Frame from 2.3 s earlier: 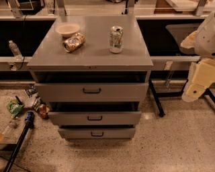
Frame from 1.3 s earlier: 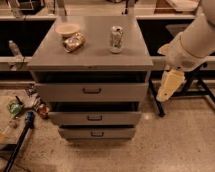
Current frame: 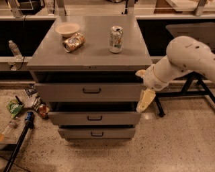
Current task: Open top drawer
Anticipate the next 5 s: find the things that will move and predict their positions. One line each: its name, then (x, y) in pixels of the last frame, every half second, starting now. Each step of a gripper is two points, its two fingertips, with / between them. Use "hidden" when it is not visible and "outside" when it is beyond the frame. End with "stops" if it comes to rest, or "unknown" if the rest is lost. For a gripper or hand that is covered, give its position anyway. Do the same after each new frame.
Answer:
gray top drawer: (92, 87) (92, 87) (92, 87) (92, 87) (92, 88) (91, 90) (91, 93) (91, 94) (90, 96) stops
robot gripper: (136, 74)/(139, 110) (129, 75)/(131, 108) (126, 75)/(128, 106) (124, 77)/(125, 105) (124, 81)/(122, 102) (123, 87)/(123, 99) (124, 94)/(125, 101) (124, 96)/(125, 102) (125, 102)/(126, 106) (126, 98)/(127, 115) (129, 88)/(129, 112)

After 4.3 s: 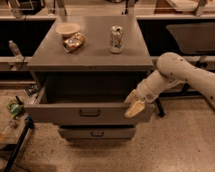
gray top drawer: (90, 98) (90, 98) (90, 98) (90, 98) (90, 98) (90, 98) (90, 98) (90, 98) (90, 99) (90, 101) (89, 104)
robot gripper: (125, 102)/(126, 116) (128, 91)/(129, 113) (129, 89)/(129, 103) (128, 90)/(129, 93) (128, 87)/(129, 89) (125, 89)/(125, 91) (121, 93)/(122, 95) (121, 98)/(122, 100) (120, 103)/(121, 105) (119, 109)/(121, 111) (117, 116)/(119, 118)

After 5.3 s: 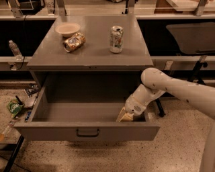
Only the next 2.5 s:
robot gripper: (116, 121)/(118, 123) (116, 124)/(118, 126) (119, 120)/(120, 122) (124, 106)/(125, 108) (132, 90)/(132, 92) (137, 80)/(137, 82)

